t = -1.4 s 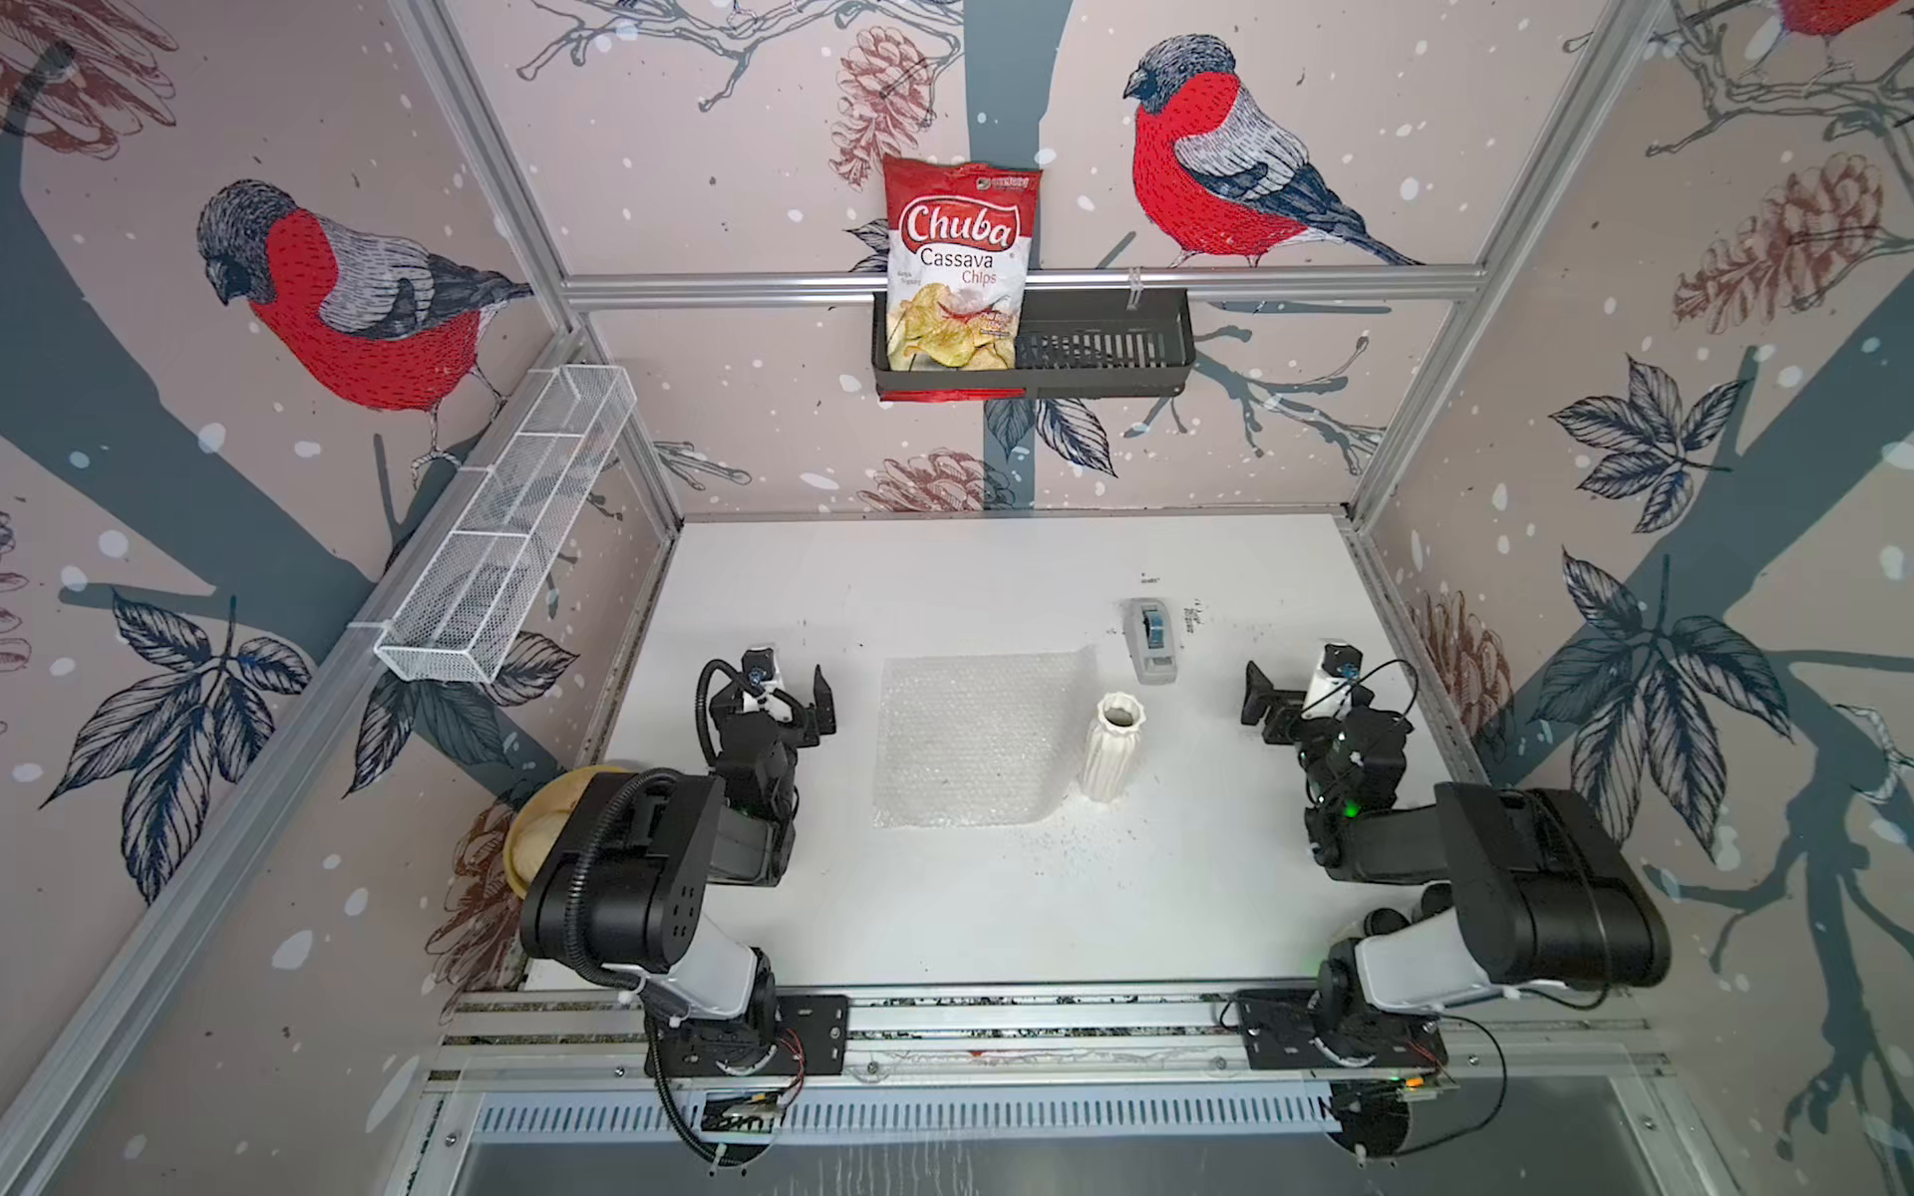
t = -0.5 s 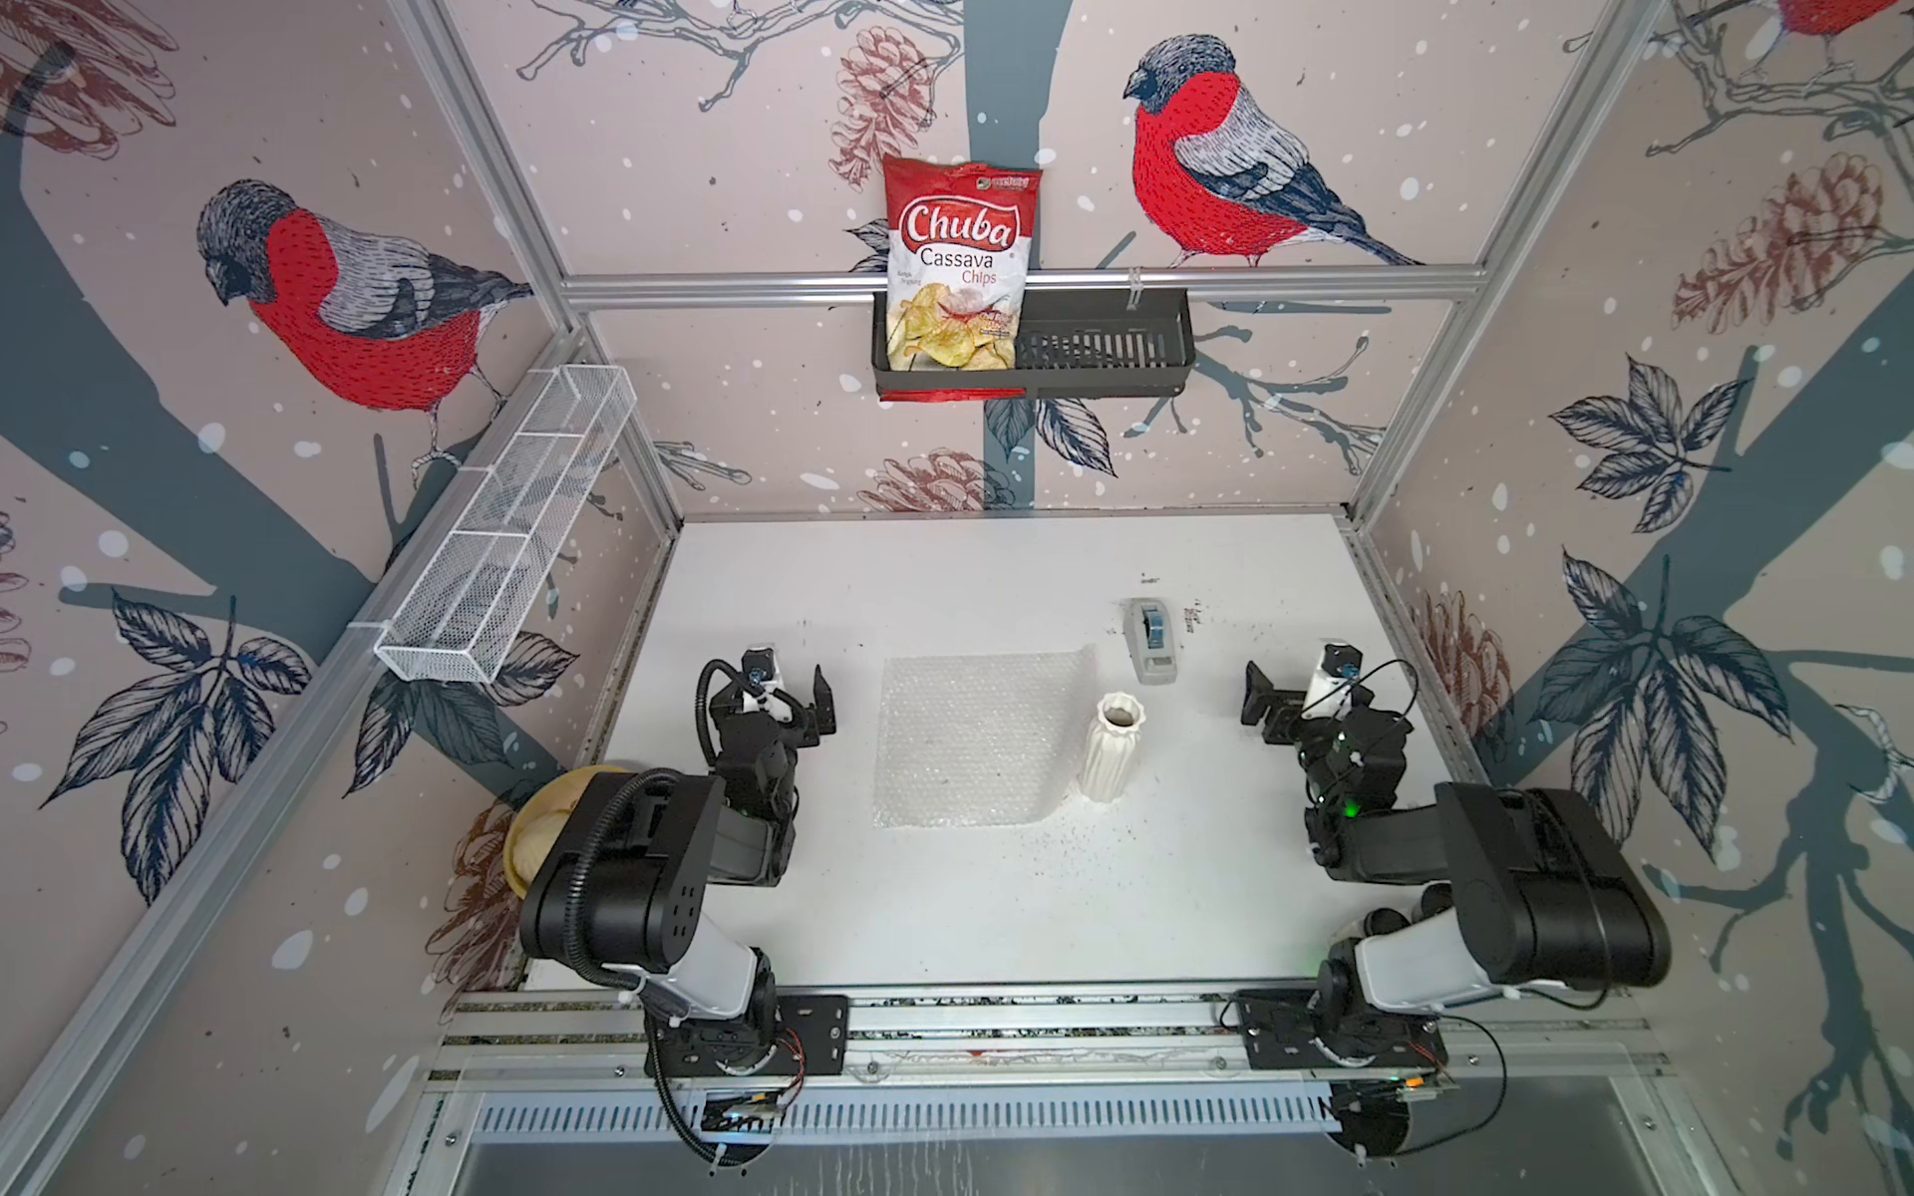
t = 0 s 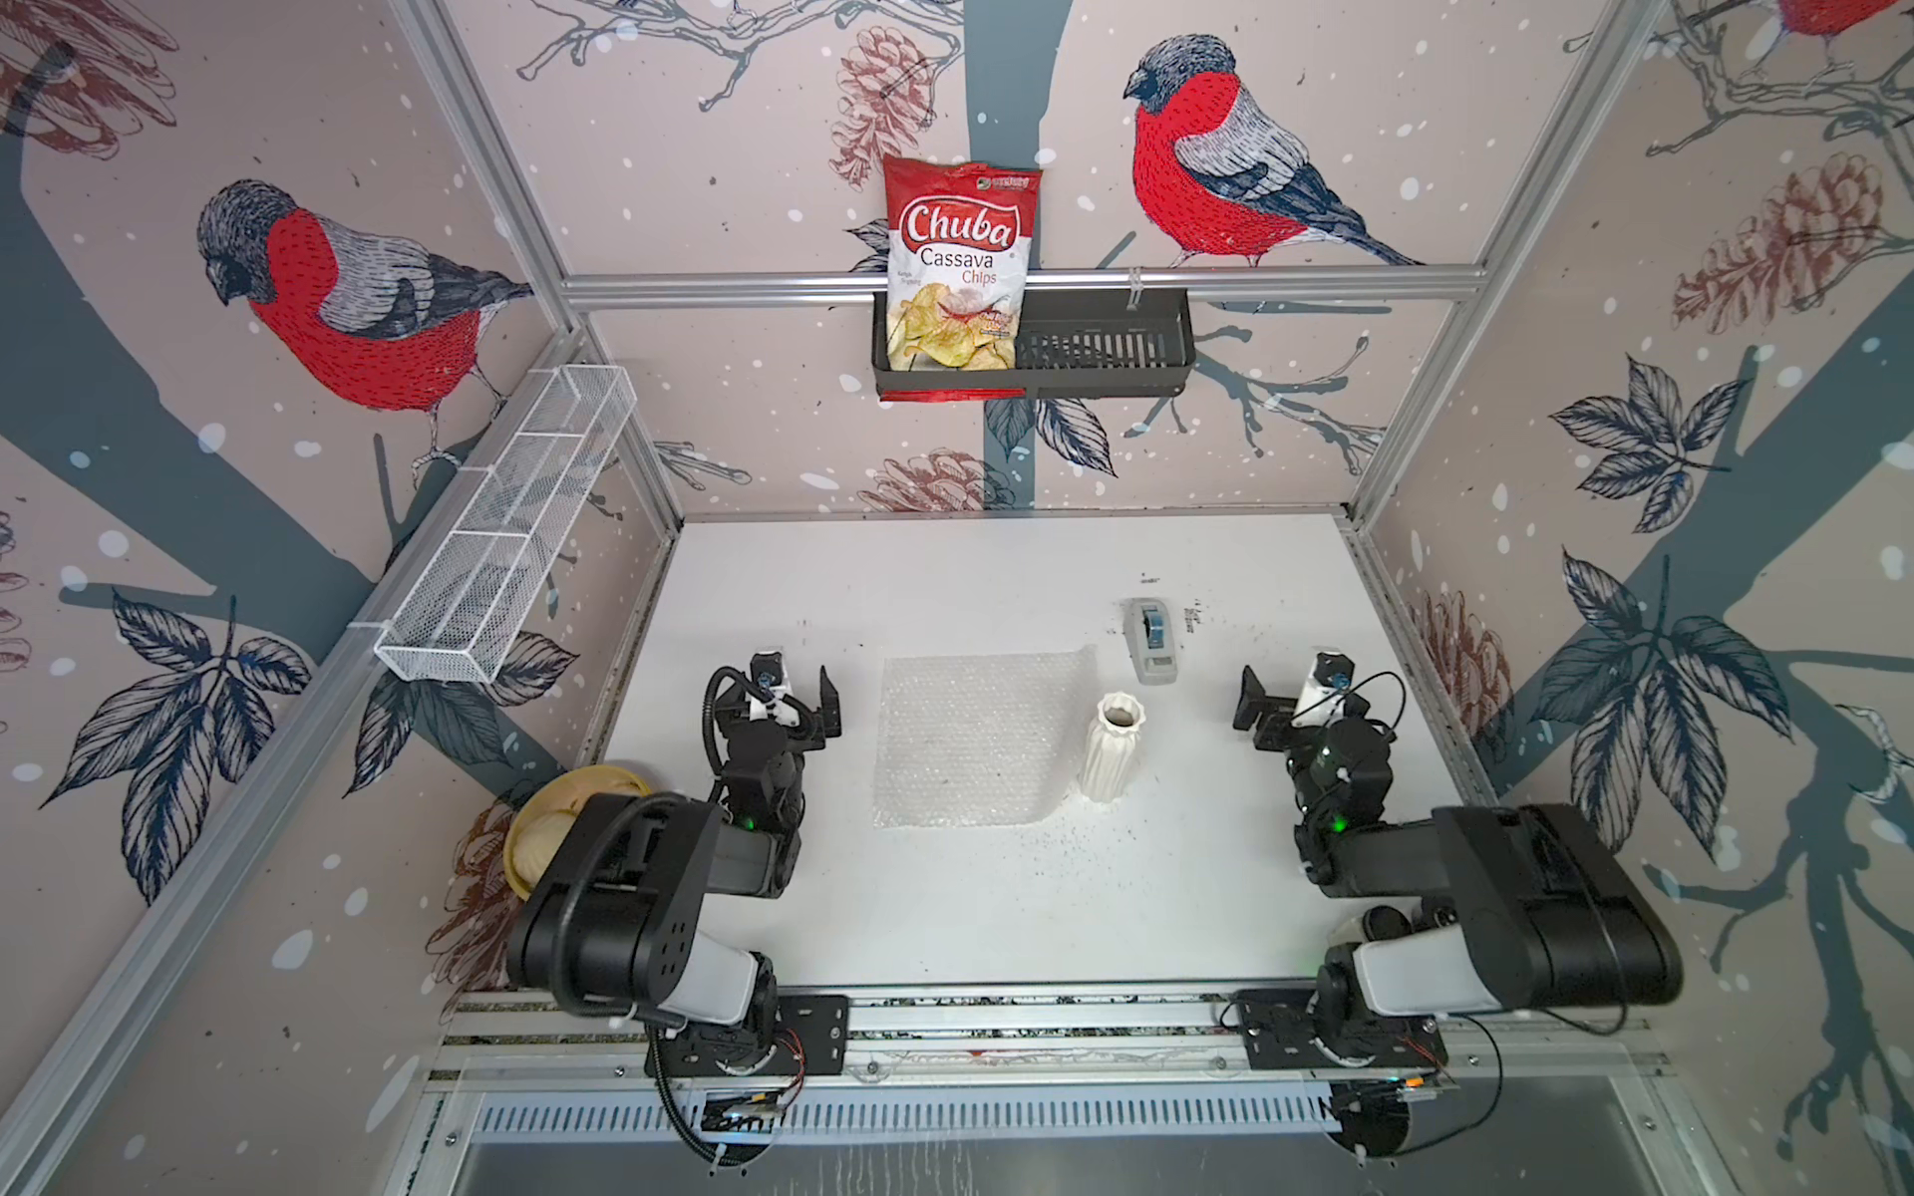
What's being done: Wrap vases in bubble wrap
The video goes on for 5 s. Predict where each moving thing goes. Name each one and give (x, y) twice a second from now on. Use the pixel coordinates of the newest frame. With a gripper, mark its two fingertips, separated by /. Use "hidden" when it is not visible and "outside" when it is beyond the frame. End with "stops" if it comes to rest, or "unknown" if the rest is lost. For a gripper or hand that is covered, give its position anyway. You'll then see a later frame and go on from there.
white ribbed vase: (1110, 747) (1110, 747) (1110, 747) (1110, 747) (1110, 747) (1110, 747) (1119, 743) (1157, 718) (1188, 715) (1203, 722) (1203, 721)
bubble wrap sheet: (978, 739) (978, 739) (978, 739) (978, 739) (958, 734) (933, 759) (927, 765) (933, 768) (950, 779) (963, 779) (956, 753)
robot's left gripper: (748, 674)/(822, 669) (757, 645)/(830, 626) (900, 656)/(952, 654) (975, 669)/(1013, 666) (915, 690)/(952, 675) (843, 714)/(882, 687) (843, 701)/(892, 685) (890, 759)/(937, 748) (968, 719)/(1018, 719) (1044, 715)/(1088, 733) (997, 650)/(1039, 641)
robot's right gripper: (1248, 669)/(1322, 675) (1324, 583)/(1386, 633) (1176, 655)/(1243, 661) (1111, 734)/(1178, 716) (1095, 737)/(1163, 721) (1081, 731)/(1149, 717) (1089, 722)/(1154, 713) (1109, 697)/(1153, 693) (1161, 677)/(1205, 678) (1202, 673)/(1246, 679) (1199, 676)/(1243, 682)

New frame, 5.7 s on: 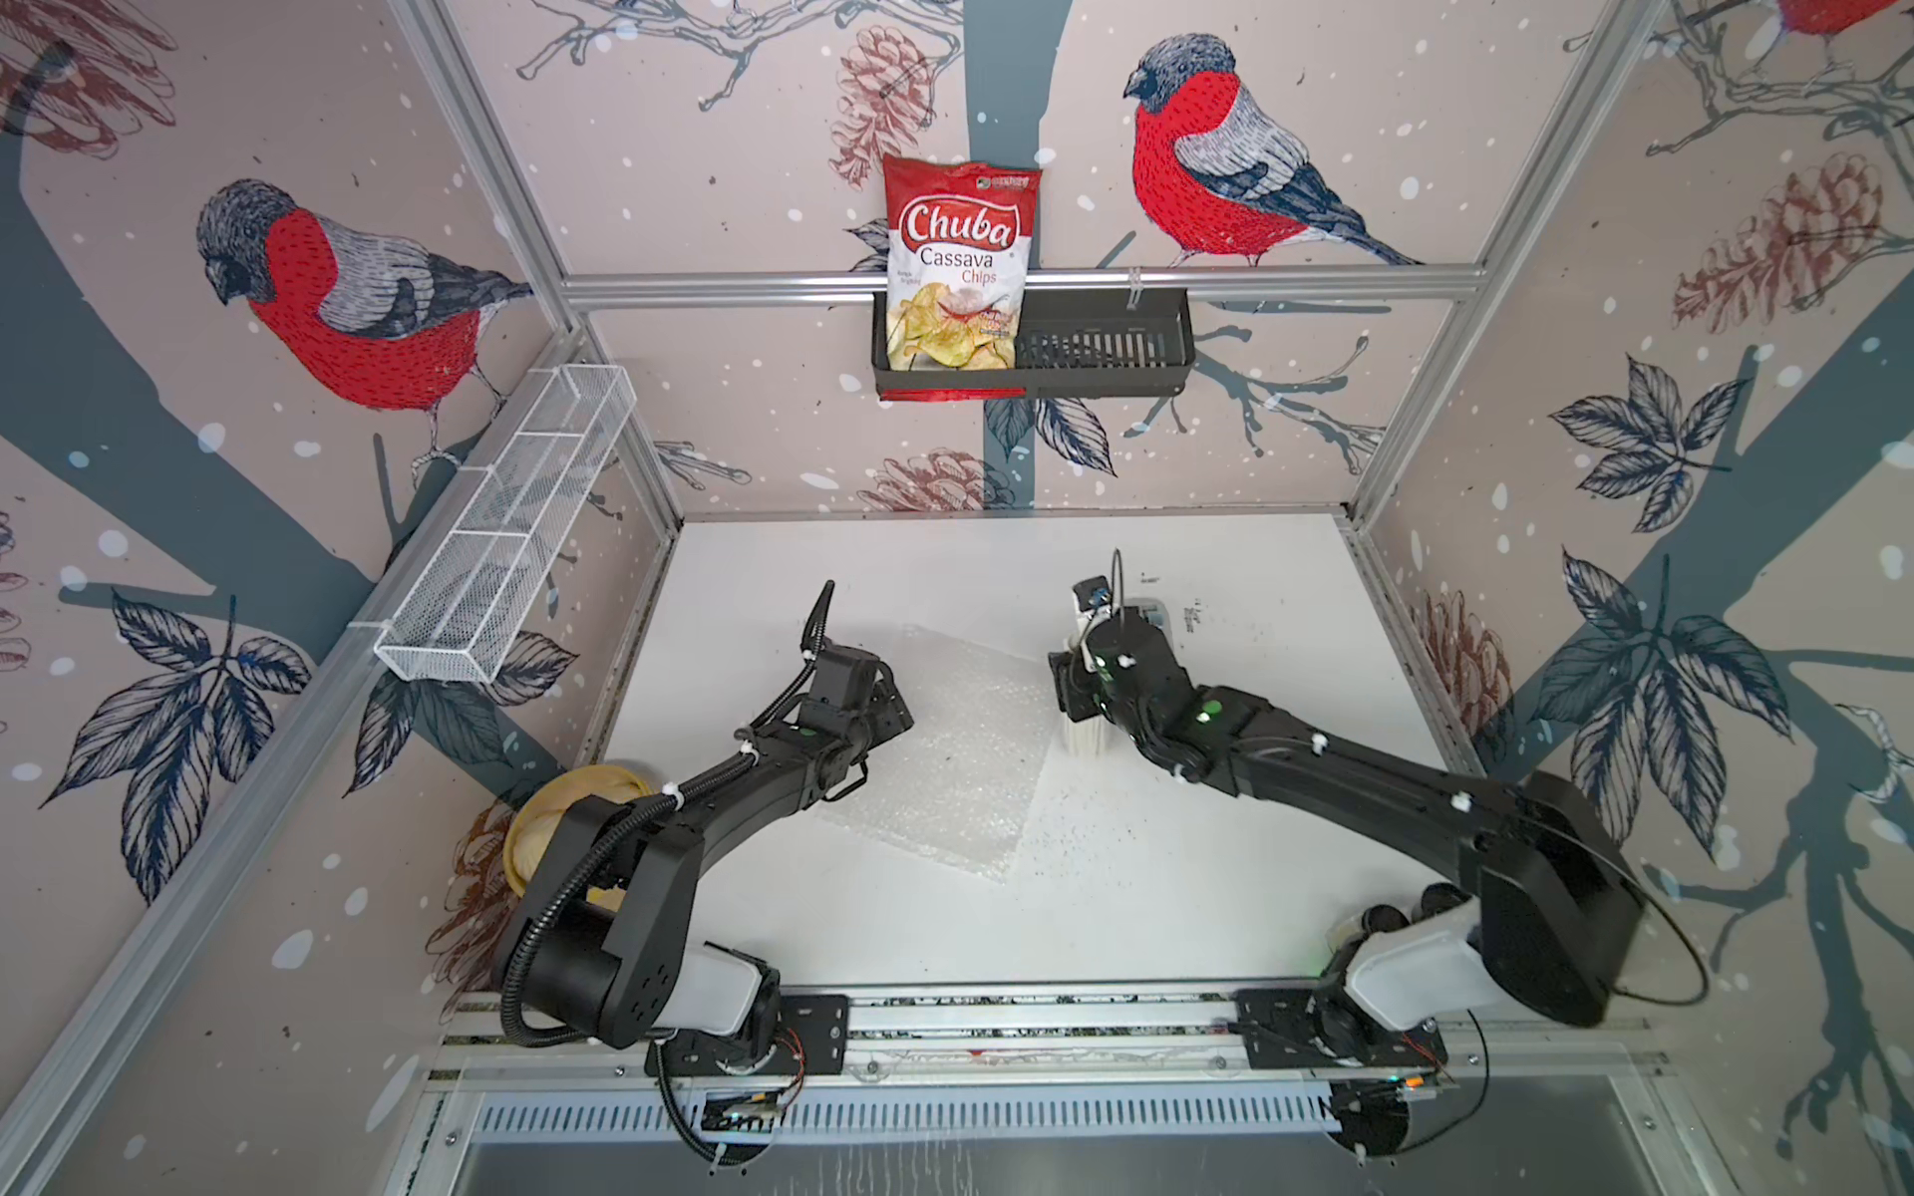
white ribbed vase: (1088, 700) (1017, 694) (1001, 719) (999, 715) (999, 712) (990, 713) (962, 736) (948, 763) stops
robot's left gripper: (854, 722)/(900, 698) (844, 780)/(887, 754) (818, 793)/(863, 762) (816, 802)/(860, 770) (806, 792)/(850, 760) (809, 784)/(854, 753) (760, 748)/(805, 712) (763, 751)/(808, 716) (763, 750)/(808, 715) (762, 750)/(807, 715) (739, 759)/(783, 718)
robot's right gripper: (1052, 656)/(1096, 643) (967, 673)/(1004, 647) (940, 680)/(971, 653) (935, 689)/(978, 649) (975, 735)/(1016, 696) (993, 727)/(1024, 697) (969, 774)/(994, 735) (963, 801)/(983, 759) (960, 814)/(990, 756) (952, 792)/(992, 724) (913, 872)/(935, 818)

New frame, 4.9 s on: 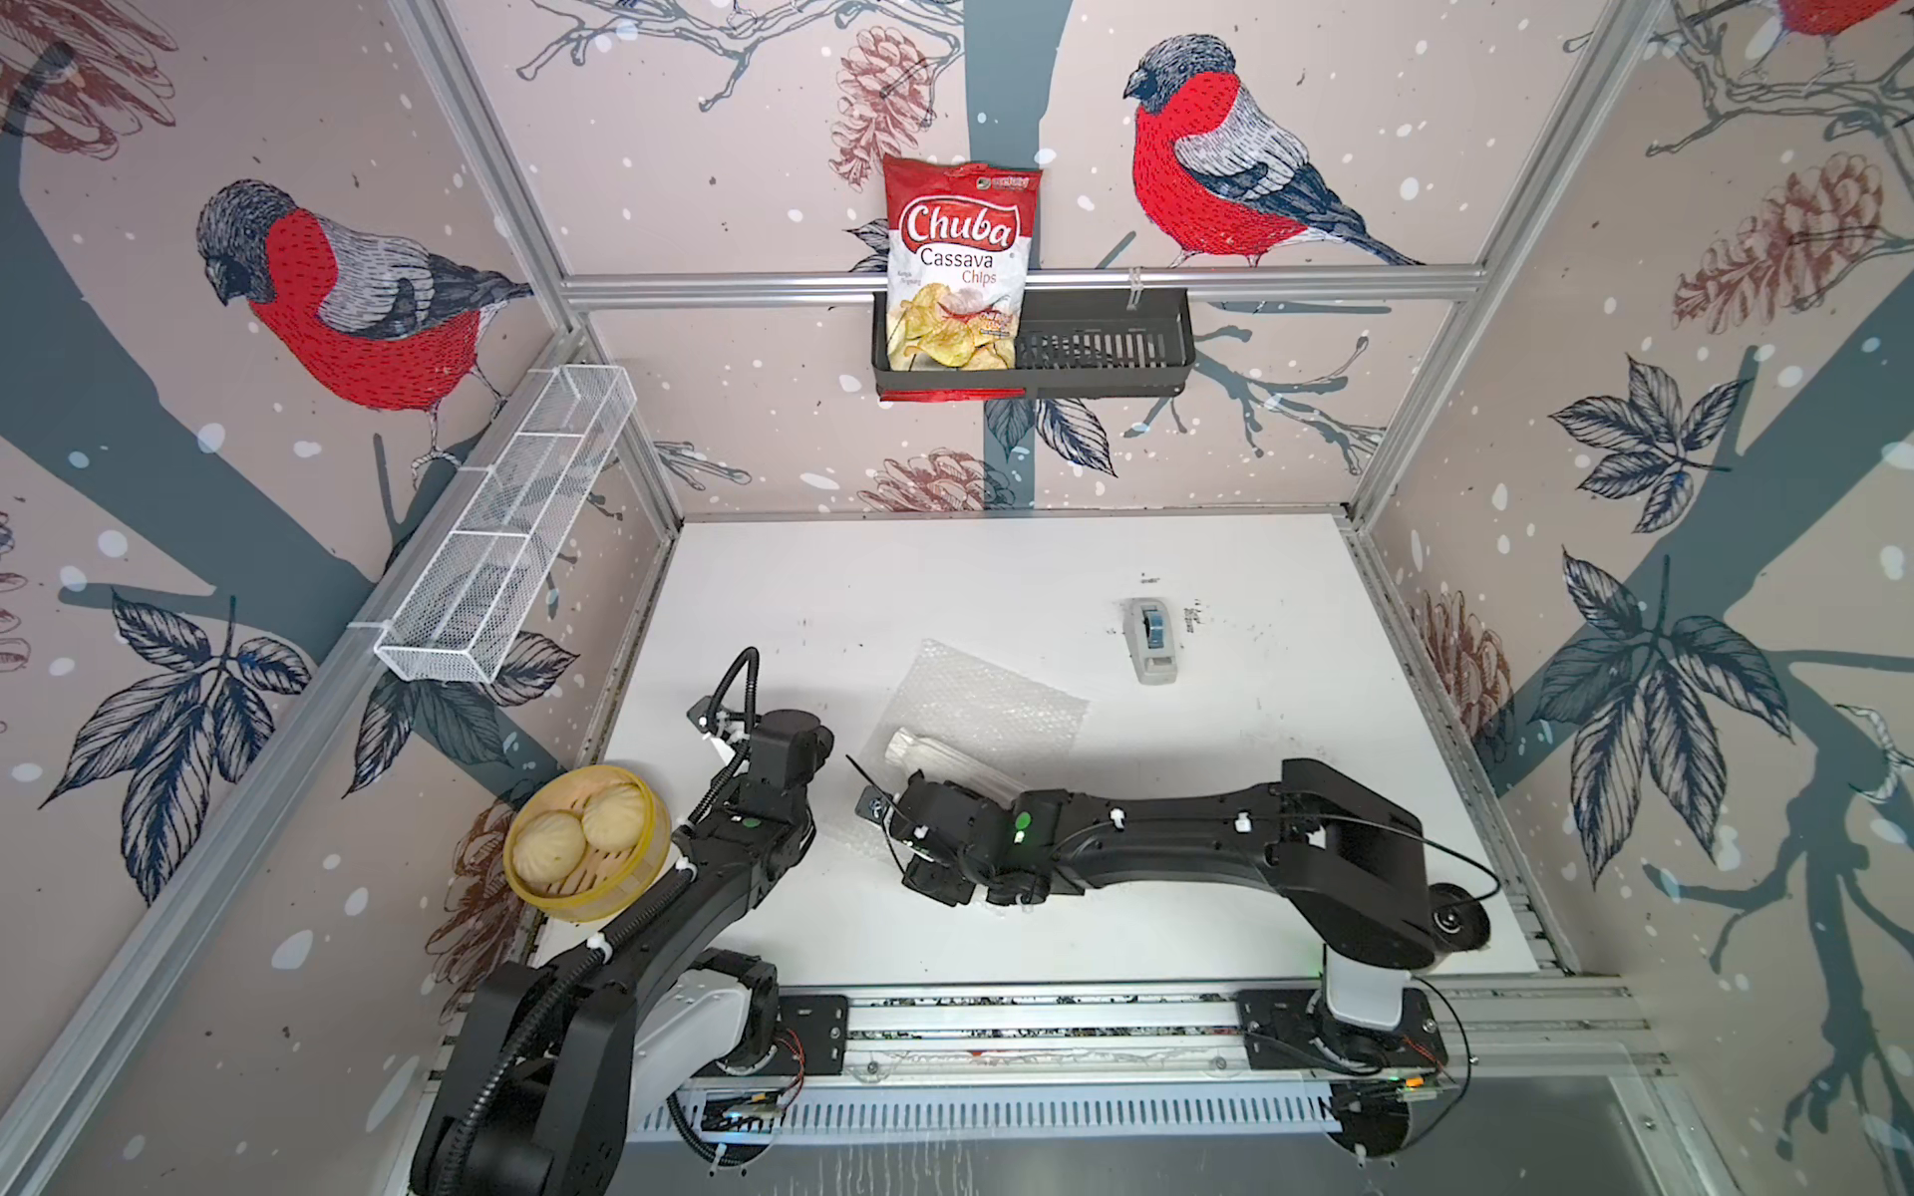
white ribbed vase: (951, 771) (951, 771) (953, 769) (970, 754) stops
bubble wrap sheet: (963, 768) (963, 768) (973, 752) (988, 742) stops
robot's left gripper: (743, 759)/(787, 719) (730, 764)/(774, 722) (727, 769)/(771, 725) (734, 765)/(778, 723) (811, 744)/(864, 716) (882, 690)/(936, 670) (895, 700)/(948, 682) (892, 702)/(946, 684) (894, 702)/(947, 683) (856, 664)/(918, 637) (829, 718)/(891, 691)
robot's right gripper: (914, 864)/(939, 807) (918, 878)/(937, 833) (926, 828)/(927, 826) (961, 747)/(962, 744) (972, 745)/(995, 720) (983, 751)/(1007, 726) (980, 754)/(1019, 713) (968, 775)/(1011, 723) (971, 789)/(1010, 738) (983, 783)/(1014, 749) (975, 772)/(1018, 731)

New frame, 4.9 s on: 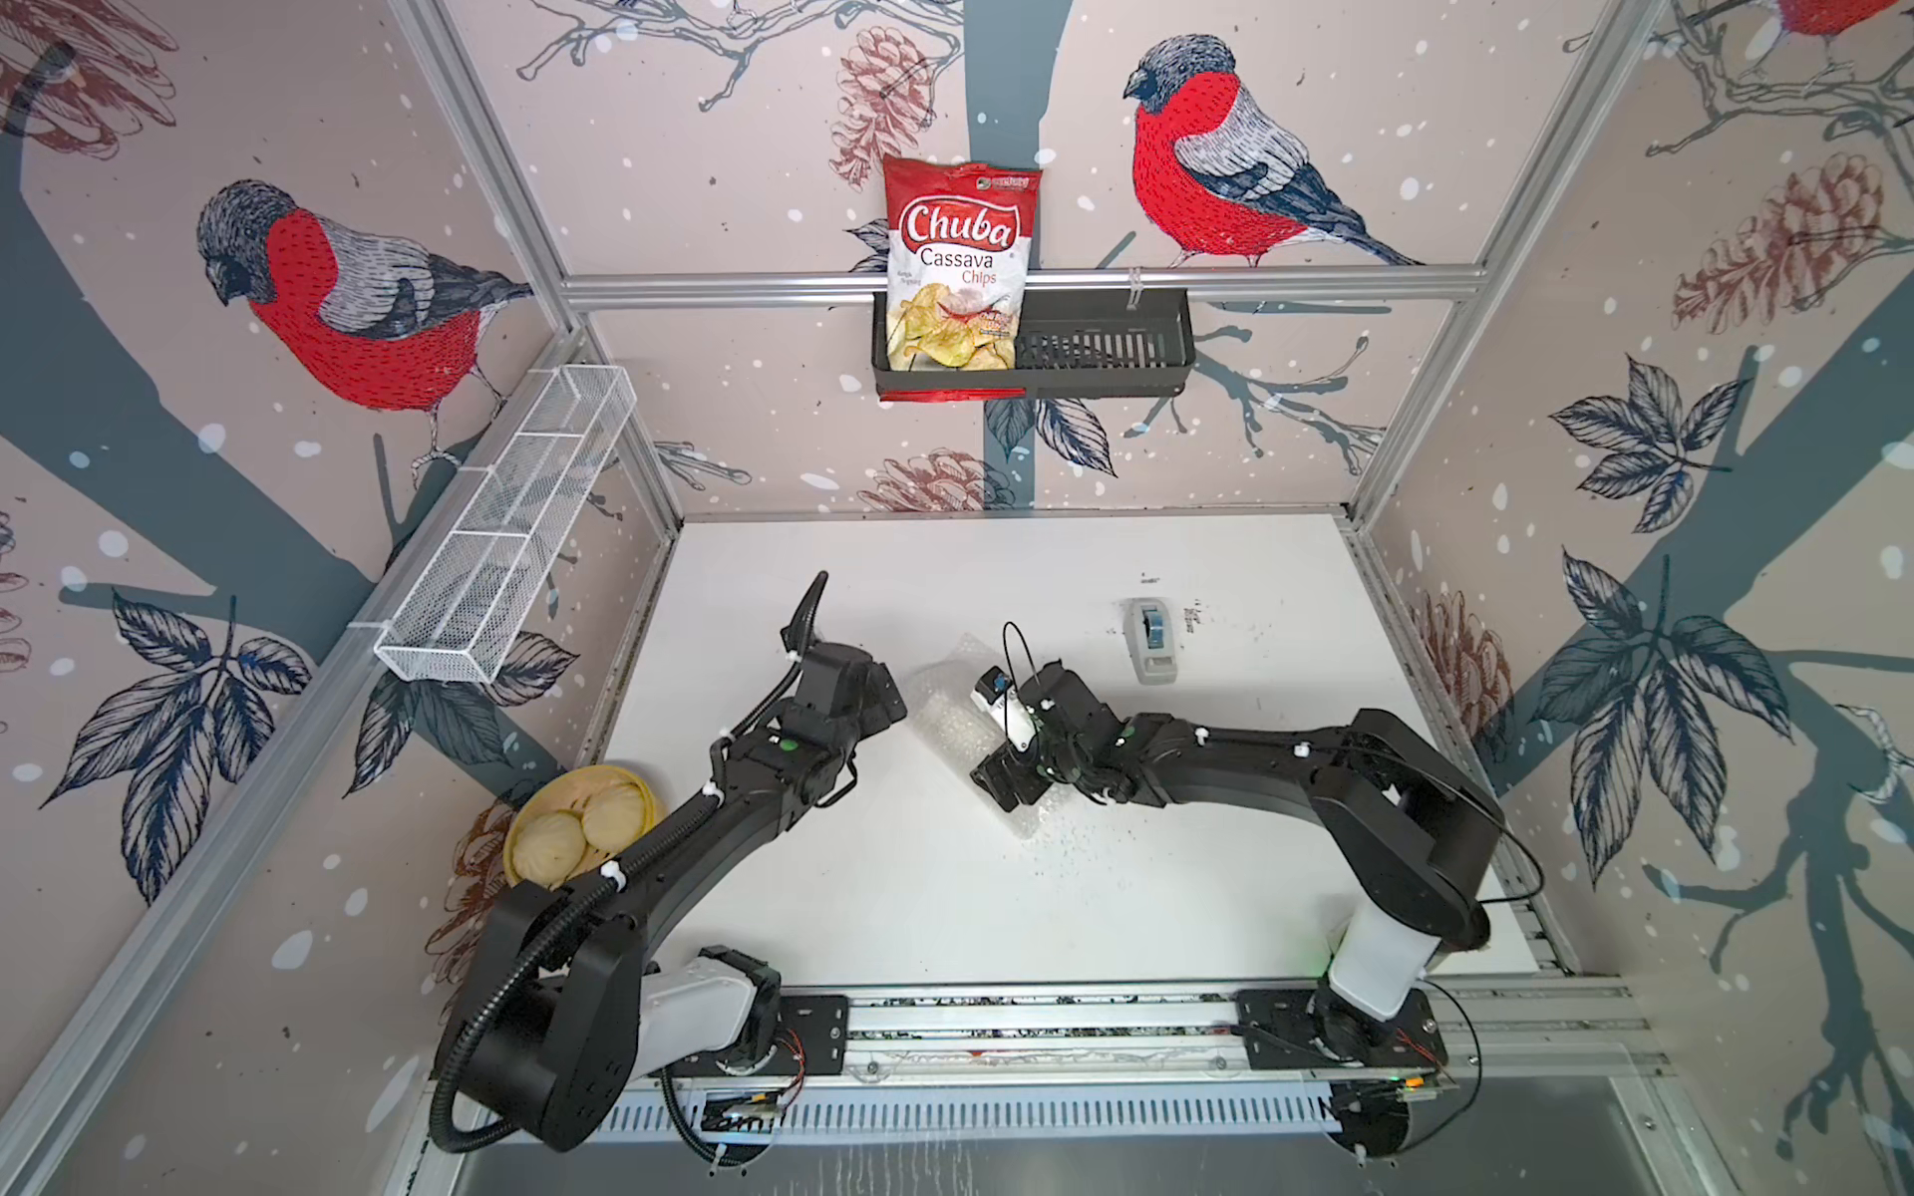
robot's left gripper: (823, 708)/(885, 679) (867, 693)/(929, 672) (814, 711)/(874, 679) (812, 717)/(872, 684) (825, 754)/(884, 722) (843, 784)/(898, 750) (860, 694)/(921, 670) (886, 673)/(946, 657) stops
robot's right gripper: (974, 775)/(1016, 735) (980, 758)/(1034, 709) (952, 773)/(998, 713) (971, 757)/(1014, 704) (977, 756)/(1014, 715) (975, 745)/(1021, 707) (1033, 728)/(1084, 705) (1047, 766)/(1083, 759) (1065, 741)/(1070, 741) (1058, 775)/(1100, 768) (1049, 771)/(1057, 770)

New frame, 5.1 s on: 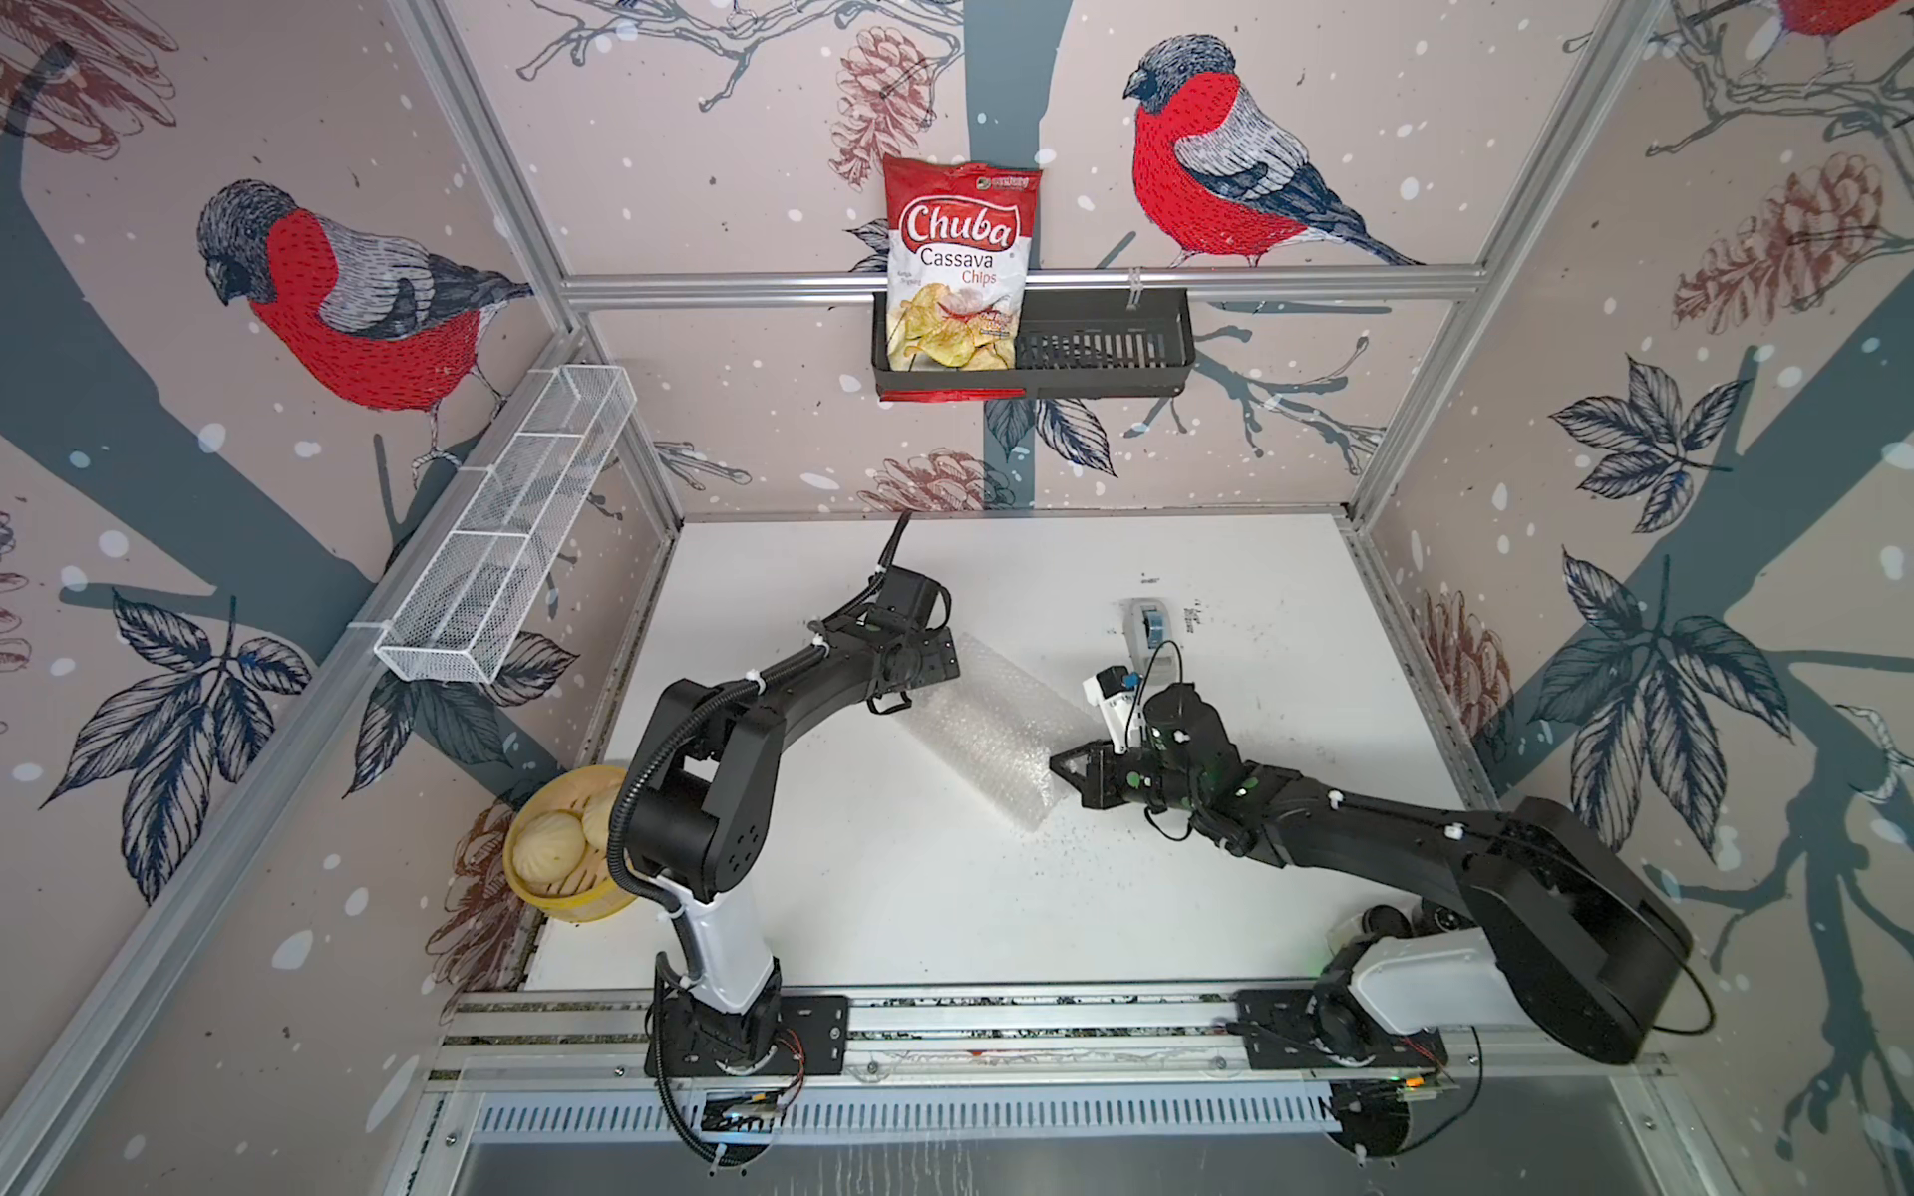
robot's left gripper: (882, 673)/(943, 657) (888, 653)/(952, 640) (909, 668)/(971, 664) (898, 683)/(959, 680) (897, 684)/(959, 680) (898, 682)/(960, 677) (898, 681)/(960, 677) (869, 644)/(933, 627) (861, 707)/(921, 680) (929, 733)/(979, 705) (972, 722)/(1013, 696)
robot's right gripper: (1052, 762)/(1052, 762) (1067, 744)/(1068, 744) (1072, 770)/(1073, 770) (1048, 749)/(1099, 740) (978, 757)/(1037, 711) (961, 771)/(1013, 718) (969, 779)/(1010, 736) (971, 765)/(1003, 736) (991, 745)/(1016, 742) (1005, 744)/(1017, 760) (1005, 745)/(1014, 763)

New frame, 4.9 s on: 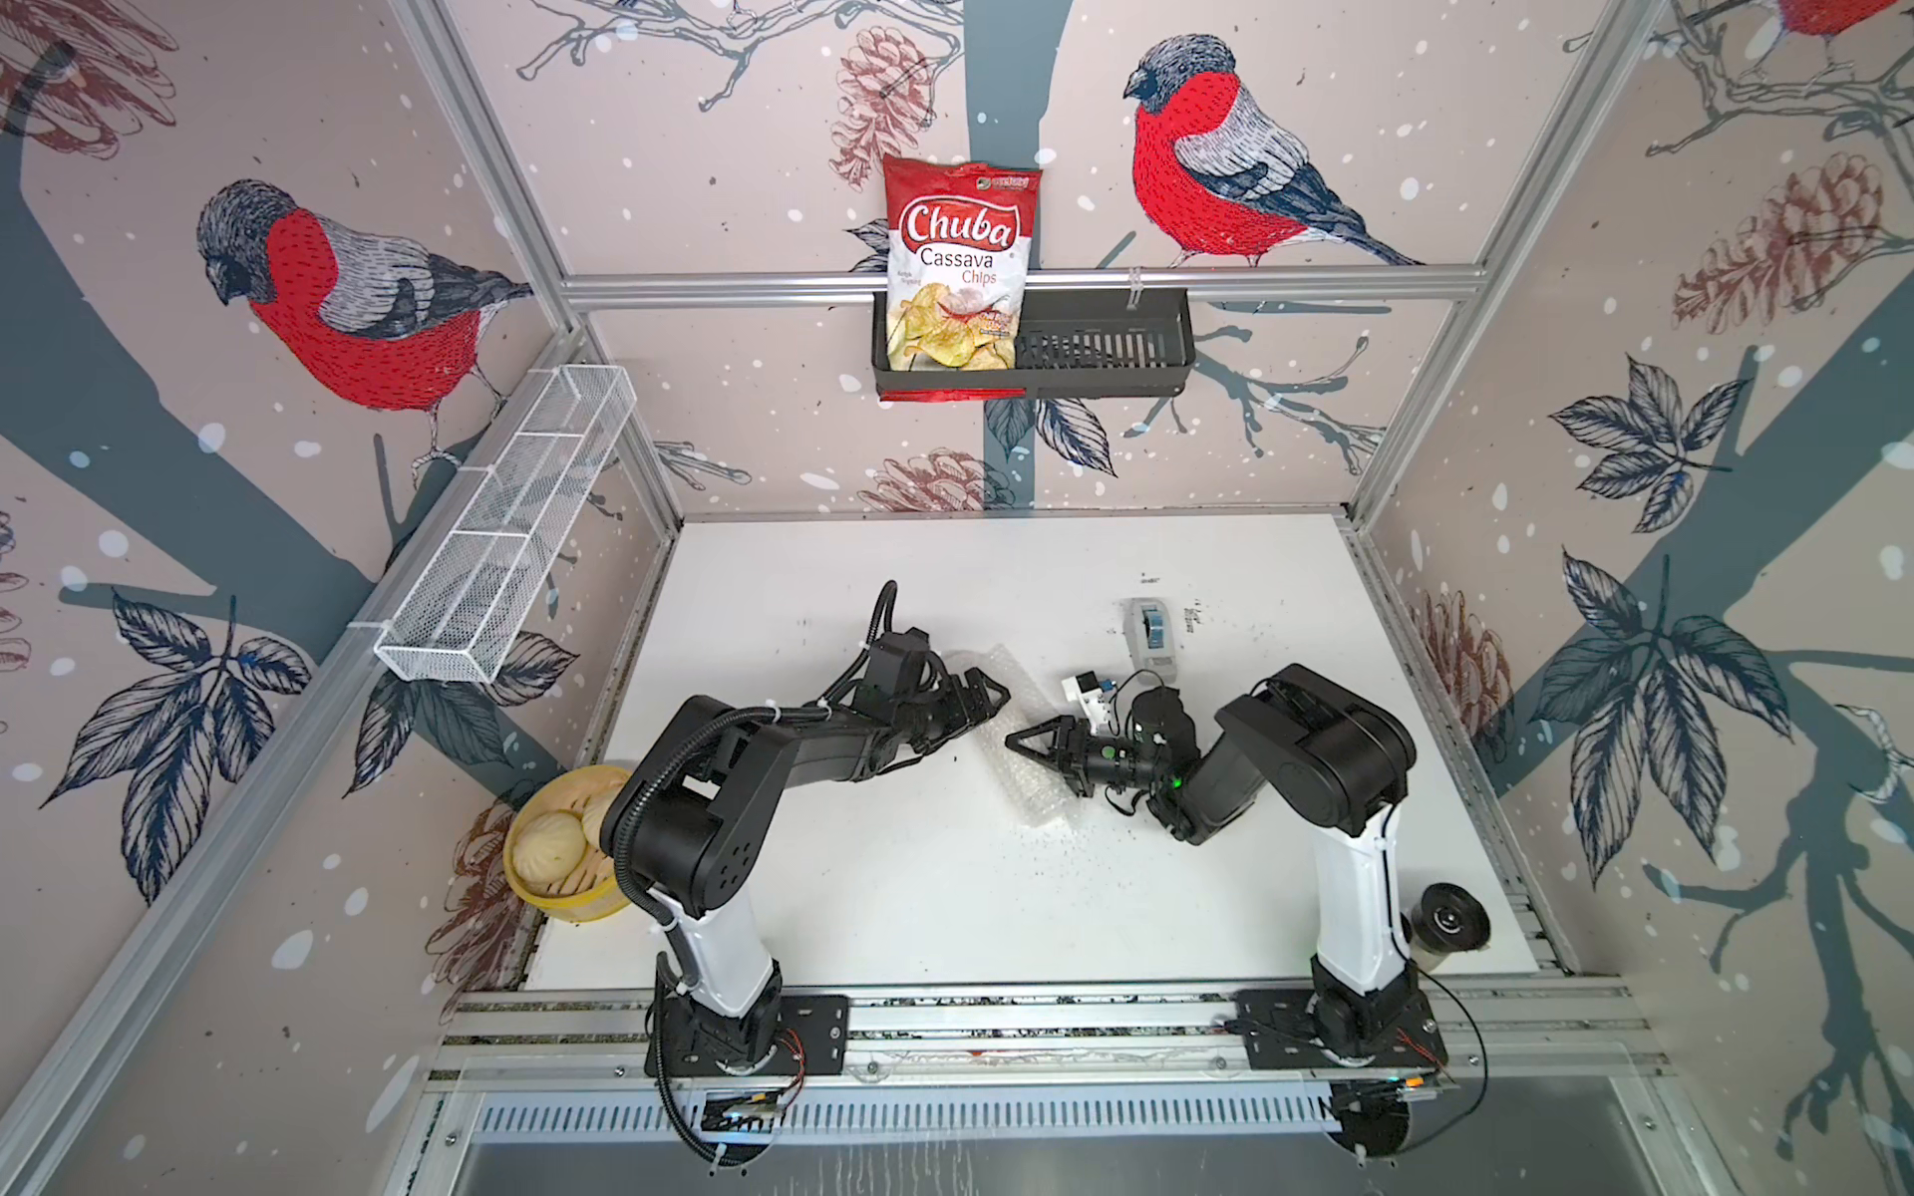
robot's left gripper: (965, 722)/(1008, 696) (977, 719)/(1012, 695) (976, 712)/(1011, 694) (974, 707)/(1009, 691) (975, 706)/(1010, 690) (975, 706)/(1010, 689) (943, 706)/(991, 677) (920, 740)/(968, 712) (984, 733)/(1022, 704) (1006, 728)/(1035, 701) (1003, 730)/(1025, 706)
robot's right gripper: (1007, 745)/(1016, 762) (996, 746)/(1005, 763) (990, 739)/(1006, 760) (1014, 738)/(1062, 741) (971, 757)/(1035, 735) (975, 760)/(1025, 741) (991, 760)/(1029, 745) (1006, 752)/(1032, 755) (1001, 752)/(1019, 762) (993, 759)/(1007, 771) (988, 762)/(1003, 772)

